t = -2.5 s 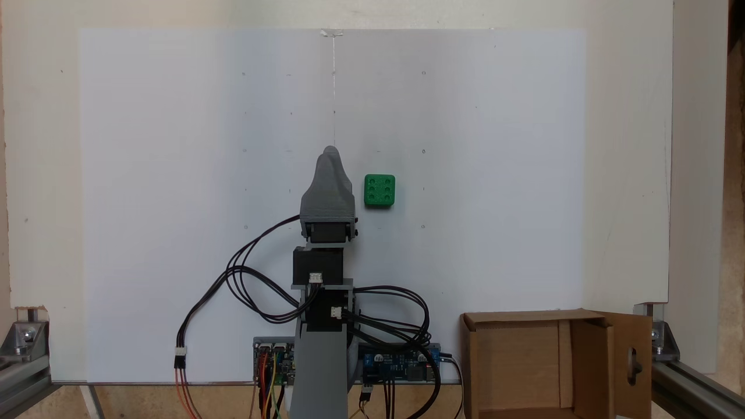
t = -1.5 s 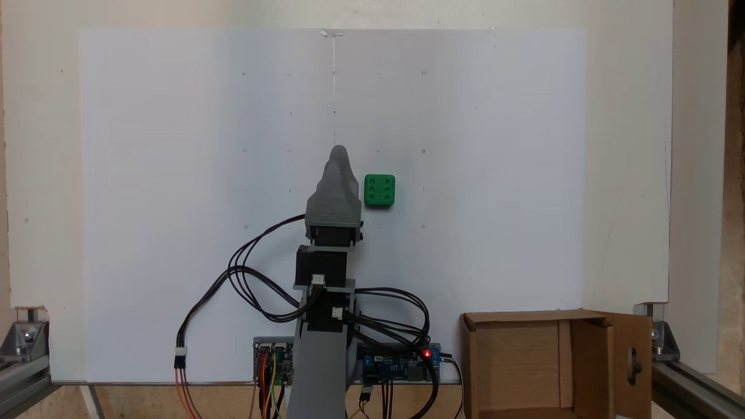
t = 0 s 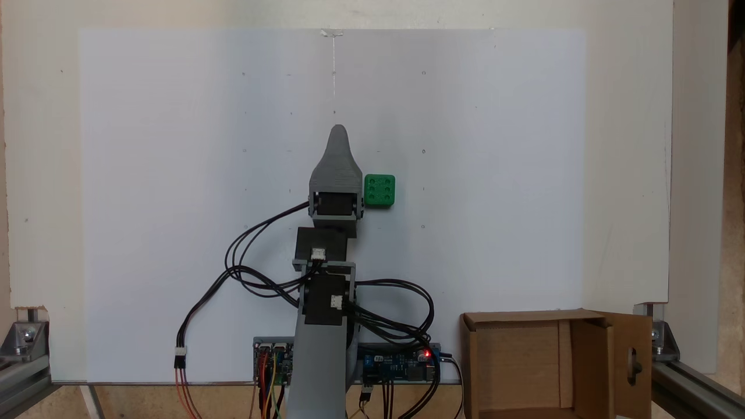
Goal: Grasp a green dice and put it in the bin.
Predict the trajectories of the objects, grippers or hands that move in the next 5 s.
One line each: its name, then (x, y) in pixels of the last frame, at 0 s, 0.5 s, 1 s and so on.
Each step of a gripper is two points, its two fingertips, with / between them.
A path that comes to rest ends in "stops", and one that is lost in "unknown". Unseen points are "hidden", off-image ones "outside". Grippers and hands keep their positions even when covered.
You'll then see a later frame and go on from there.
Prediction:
grey robot gripper: (339, 126)/(339, 137) (346, 161)/(343, 187) (355, 188)/(349, 229) (375, 183)/(368, 240) (380, 172)/(373, 230) (385, 162)/(376, 223) (390, 151)/(380, 216) (390, 151)/(380, 214) stops

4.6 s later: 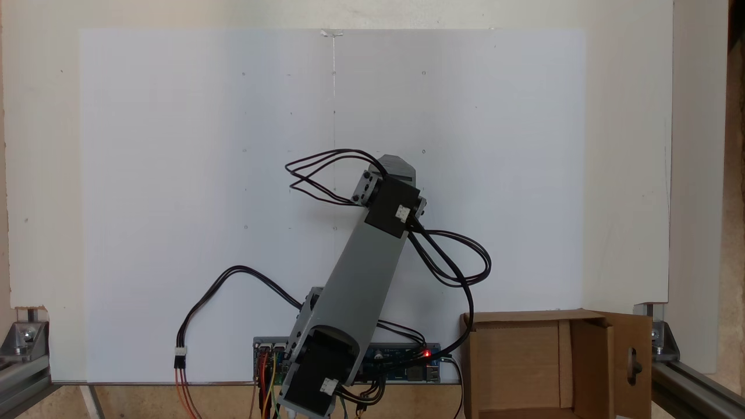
grey robot gripper: (391, 156)/(380, 212) (389, 154)/(380, 208) (387, 154)/(378, 208) (388, 154)/(379, 207) (386, 162)/(379, 206) (383, 175)/(377, 206) (388, 179)/(381, 209) (416, 210)/(405, 237) (469, 286)/(449, 303) (523, 362)/(494, 369) (541, 364)/(503, 370)

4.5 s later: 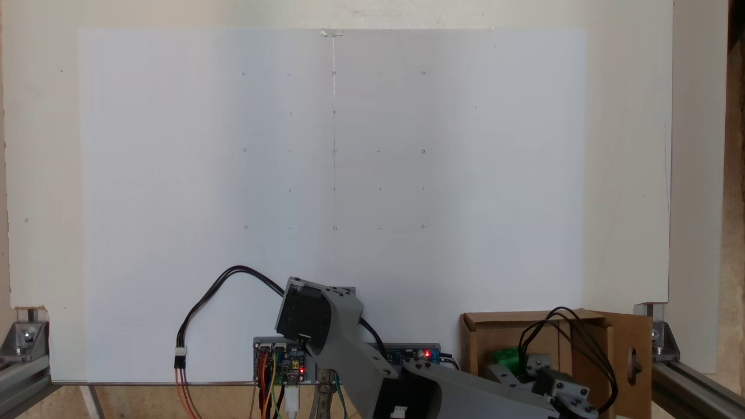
green dice: (509, 367) hidden hidden hidden hidden (553, 374) stops
grey robot gripper: (523, 362)/(494, 369) (541, 364)/(503, 370) (559, 367)/(512, 371) (467, 263)/(439, 271) (374, 159)/(365, 170) (319, 101)/(323, 115) (318, 111)/(328, 130) (318, 124)/(329, 138) (318, 143)/(329, 150) (316, 151)/(329, 148) (314, 155)/(328, 147)

